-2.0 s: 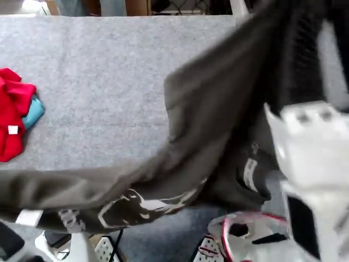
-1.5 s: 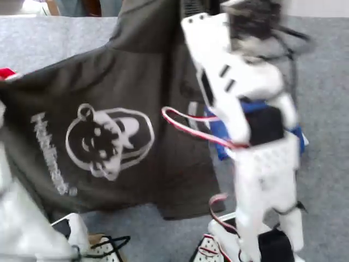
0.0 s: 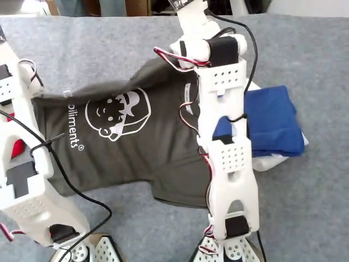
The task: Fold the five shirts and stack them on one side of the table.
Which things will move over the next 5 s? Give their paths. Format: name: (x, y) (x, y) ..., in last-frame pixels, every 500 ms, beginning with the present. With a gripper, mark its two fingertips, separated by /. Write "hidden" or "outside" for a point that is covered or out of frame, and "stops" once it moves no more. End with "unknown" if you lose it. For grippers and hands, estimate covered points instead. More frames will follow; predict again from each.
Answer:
dark olive T-shirt: (131, 139) (132, 144) (133, 146) (133, 148) stops
left gripper: (37, 98)/(40, 96) (48, 125)/(51, 122) (50, 149)/(53, 146) (50, 167)/(53, 164) (50, 173)/(53, 170) (57, 182)/(60, 179) (56, 179)/(59, 173) (49, 164)/(51, 156) (57, 157)/(59, 151) (64, 157)/(67, 151) (64, 157)/(67, 151)
right gripper: (178, 58)/(174, 60) (183, 89)/(179, 90) (198, 126)/(193, 127) (205, 157)/(200, 156) (213, 174)/(208, 173) (218, 186)/(213, 184) (214, 184)/(209, 182) (204, 176)/(198, 174) (182, 168)/(177, 164) (169, 180)/(165, 174) (170, 195)/(164, 189)

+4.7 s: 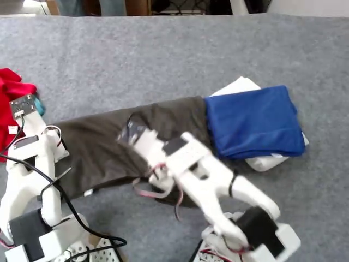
left gripper: (64, 157)/(67, 151) (64, 157)/(67, 151) (64, 157)/(67, 151) (64, 157)/(67, 151) (64, 157)/(67, 151) (49, 154)/(53, 148) (43, 161)/(50, 157) (42, 168)/(48, 164) (44, 171)/(51, 166) (47, 173)/(57, 170) (50, 175)/(58, 172)
right gripper: (167, 190)/(164, 185) (172, 198)/(165, 192) (176, 206)/(167, 200) (179, 212)/(169, 205) (174, 206)/(167, 198) (177, 193)/(172, 186) (182, 185)/(176, 178) stops

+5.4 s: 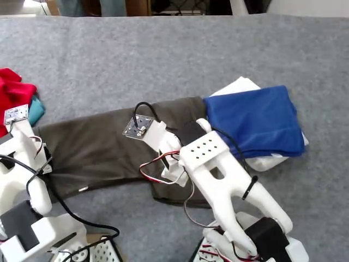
left gripper: (48, 174)/(52, 171) (42, 168)/(47, 164) (41, 172)/(54, 166) (39, 174)/(55, 168) (37, 174)/(53, 168) (34, 174)/(50, 168) (35, 173)/(50, 167) (36, 169)/(51, 162) (36, 166)/(51, 156) (39, 166)/(53, 160) (40, 163)/(44, 160)
right gripper: (183, 185)/(177, 178) (183, 184)/(177, 178) (182, 184)/(176, 177) (186, 179)/(180, 173) (193, 173)/(188, 168) (200, 166)/(196, 162) (209, 166)/(205, 162) (206, 152)/(201, 148) (204, 149)/(200, 145) (206, 142)/(202, 138) (207, 142)/(202, 138)

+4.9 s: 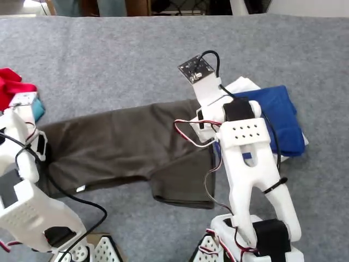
dark olive T-shirt: (129, 150) (118, 152) (112, 154) (125, 154) (140, 153) (139, 153) (120, 153) (114, 153) stops
left gripper: (44, 165)/(48, 162) (24, 155)/(28, 152) (19, 143)/(22, 141) (72, 135)/(76, 132) (133, 136)/(137, 134) (115, 131)/(119, 129) (48, 135)/(54, 132) (30, 146)/(35, 142) (29, 150)/(35, 146) stops
right gripper: (207, 142)/(202, 138) (207, 142)/(202, 138) (207, 142)/(202, 138) (209, 139)/(207, 134) (213, 131)/(218, 125) (213, 130)/(219, 124) (199, 147)/(197, 142) (180, 183)/(176, 176) (174, 211)/(168, 200) (175, 217)/(168, 207) (173, 215)/(168, 207)

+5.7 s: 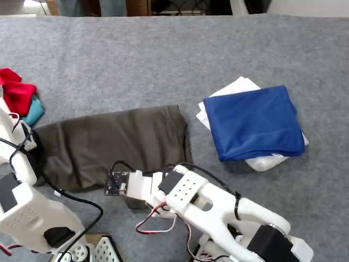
dark olive T-shirt: (113, 154) (110, 149) (109, 146) (108, 145) (108, 145) (108, 145) (108, 145) (108, 145) (108, 145) (115, 142) (121, 140)
right gripper: (171, 213)/(168, 208) (159, 179)/(155, 174) (149, 155)/(145, 150) (147, 146)/(142, 141) (162, 137)/(155, 132) (173, 129)/(165, 124) (170, 125)/(165, 118) (168, 123)/(164, 114) (166, 127)/(163, 121) (182, 123)/(179, 118) (190, 120)/(187, 115)

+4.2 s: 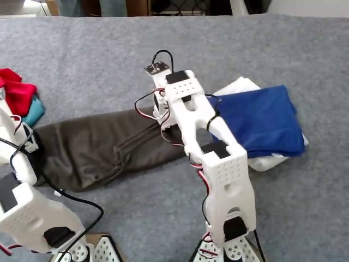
dark olive T-shirt: (108, 145) (119, 141) (123, 140) stops
folded blue shirt: (254, 123) (255, 123) (257, 123) (261, 123) stops
left gripper: (33, 152)/(39, 148) (32, 151)/(40, 147) (25, 143)/(43, 139) (38, 142)/(61, 140) (55, 158)/(73, 153) (45, 154)/(58, 148) (42, 158)/(48, 152) (54, 182)/(58, 177) (43, 166)/(47, 160) (38, 144)/(41, 139) (26, 129)/(31, 124)
right gripper: (166, 128)/(163, 123) (188, 121)/(185, 116) (191, 120)/(188, 115) (194, 104)/(191, 99) (184, 100)/(181, 96) (184, 101)/(181, 96) (184, 101)/(181, 97) (184, 103)/(180, 99) stops

